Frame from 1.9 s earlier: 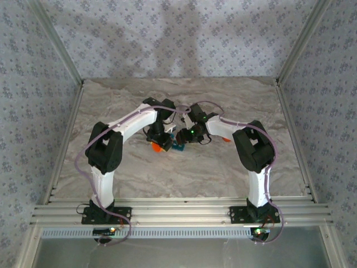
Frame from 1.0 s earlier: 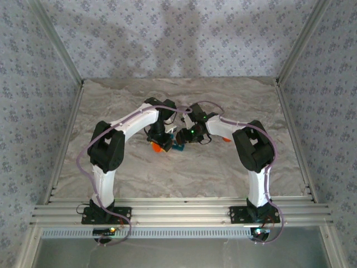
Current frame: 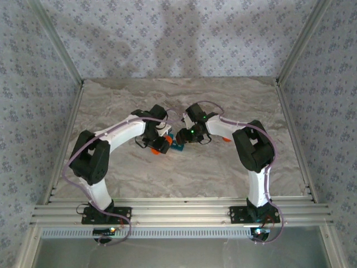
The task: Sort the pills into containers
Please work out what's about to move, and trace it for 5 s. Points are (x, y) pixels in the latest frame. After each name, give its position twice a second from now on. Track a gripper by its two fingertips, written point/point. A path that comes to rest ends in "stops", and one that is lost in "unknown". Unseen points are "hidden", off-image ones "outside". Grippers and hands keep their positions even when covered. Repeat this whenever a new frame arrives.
orange pill bottle: (161, 145) (162, 146) (163, 147) (164, 136) (166, 118) (168, 90) (172, 76) stops
robot's left gripper: (156, 148)/(164, 151) (157, 149)/(165, 153) (156, 151)/(164, 154) (158, 150)/(166, 154) (160, 133)/(168, 138) (165, 92)/(174, 98) (169, 76)/(178, 83) stops
robot's right gripper: (179, 142)/(188, 141) (179, 142)/(188, 141) (180, 143)/(189, 141) (182, 145)/(192, 143) (188, 136)/(197, 135) (213, 119)/(223, 122) (226, 130)/(238, 133) (221, 133)/(234, 135) (221, 135)/(232, 136) stops

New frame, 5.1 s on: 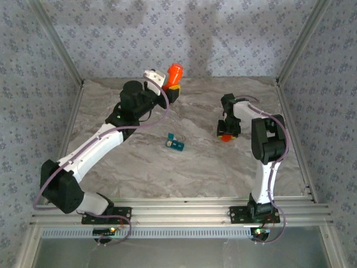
orange pill bottle: (172, 79) (176, 90) (183, 99) (188, 102) (191, 101) (193, 101) (193, 103) (192, 106) stops
orange bottle cap: (226, 136) (221, 111) (223, 95) (219, 90) (210, 93) (204, 95) (205, 98) (204, 101) (202, 103) stops
robot's left gripper: (169, 79)/(178, 85) (172, 91)/(180, 97) (179, 100)/(186, 107) (189, 100)/(194, 107) (191, 100)/(196, 107) (192, 101)/(196, 108) (193, 104)/(196, 112) (193, 106)/(194, 114) (190, 108)/(191, 117) (190, 107)/(191, 116) (189, 111)/(190, 119)
robot's right gripper: (221, 136)/(230, 137) (216, 110)/(225, 112) (219, 89)/(227, 93) (212, 85)/(218, 90) (204, 88)/(209, 93) (200, 91)/(206, 96) (201, 94)/(206, 99) (201, 97)/(205, 103) (198, 101)/(202, 106) (196, 100)/(201, 104) (194, 103)/(199, 107)

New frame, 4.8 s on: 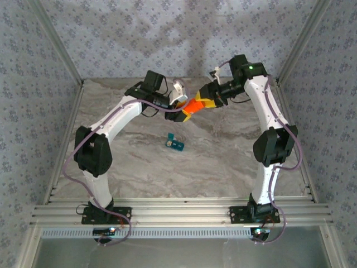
robot's right gripper: (196, 101)/(200, 105) (195, 102)/(201, 105) (197, 101)/(203, 103) (196, 106)/(202, 109) (195, 106)/(201, 109) (195, 102)/(201, 105) (196, 103)/(202, 106) (197, 105)/(203, 108) (195, 108)/(202, 110) (190, 105)/(197, 108) (189, 103)/(196, 107)

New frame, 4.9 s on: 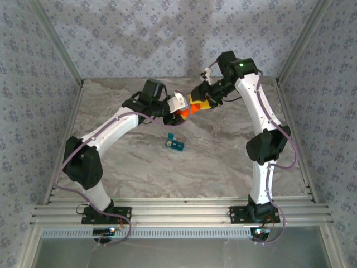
orange pill bottle: (188, 111) (189, 107) (190, 103) (191, 100) (193, 99) (193, 98) (194, 95) (193, 89) (193, 79) (194, 75) (194, 76)
orange bottle cap: (196, 106) (196, 102) (196, 97) (197, 94) (198, 92) (199, 90) (199, 86) (197, 79) (196, 68) (197, 63) (197, 64)
robot's left gripper: (185, 109)/(187, 119) (185, 105)/(188, 114) (186, 101)/(190, 111) (188, 99)/(193, 108) (190, 97)/(194, 106) (190, 96)/(195, 105) (191, 94)/(197, 103) (190, 88)/(196, 96) (195, 78)/(200, 85) (197, 79)/(201, 85) (198, 79)/(202, 85)
robot's right gripper: (190, 104)/(196, 108) (189, 100)/(196, 104) (190, 95)/(197, 99) (192, 91)/(200, 96) (193, 88)/(201, 95) (194, 85)/(203, 93) (203, 75)/(212, 85) (224, 54)/(230, 64) (215, 50)/(222, 55) (200, 56)/(209, 58) (193, 56)/(202, 56)

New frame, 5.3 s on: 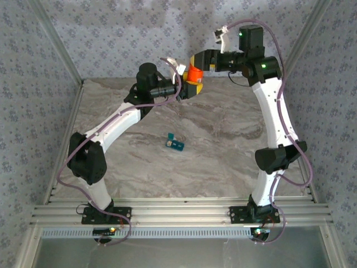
orange pill bottle: (194, 76) (194, 76) (194, 76) (194, 77) (195, 80) (195, 82) (196, 83) (196, 84) (196, 86) (196, 87) (195, 90)
orange bottle cap: (197, 64) (197, 64) (197, 64) (197, 66) (198, 69) (198, 70) (199, 71) (200, 72) (200, 74) (200, 76) (199, 78)
robot's left gripper: (198, 79)/(202, 85) (197, 78)/(201, 85) (197, 79)/(201, 85) (197, 81)/(201, 87) (197, 83)/(201, 89) (198, 84)/(201, 90) (199, 85)/(201, 92) (199, 85)/(202, 92) (197, 86)/(200, 92) (198, 89)/(201, 96) (198, 92)/(200, 99)
robot's right gripper: (191, 61)/(202, 61) (190, 63)/(198, 63) (192, 62)/(198, 62) (193, 65)/(199, 64) (193, 68)/(199, 67) (193, 71)/(200, 70) (194, 73)/(200, 71) (194, 73)/(200, 72) (190, 74)/(198, 73) (193, 78)/(200, 77) (193, 82)/(199, 80)

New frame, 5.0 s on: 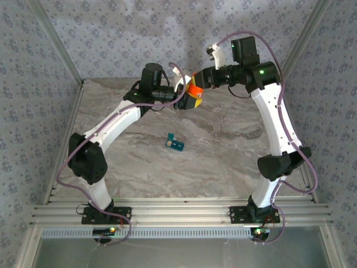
orange pill bottle: (195, 90) (193, 89) (194, 85) (191, 78) (188, 72) (190, 72) (191, 73) (191, 74) (190, 74) (191, 76) (192, 77)
orange bottle cap: (199, 78) (197, 79) (199, 75) (196, 67) (194, 60) (195, 61) (196, 62) (196, 63) (193, 63) (193, 63) (195, 65)
robot's left gripper: (198, 92)/(200, 99) (195, 93)/(198, 99) (195, 88)/(199, 94) (196, 83)/(199, 90) (190, 73)/(195, 80) (191, 74)/(196, 81) (193, 74)/(197, 81) (193, 76)/(197, 82) (193, 76)/(197, 82) (192, 79)/(196, 86) (194, 80)/(198, 87)
robot's right gripper: (193, 82)/(199, 80) (191, 81)/(198, 81) (194, 76)/(201, 77) (196, 70)/(205, 73) (197, 71)/(207, 76) (213, 55)/(221, 61) (201, 55)/(209, 60) (195, 59)/(203, 63) (195, 61)/(200, 63) (195, 64)/(199, 66) (206, 62)/(215, 66)

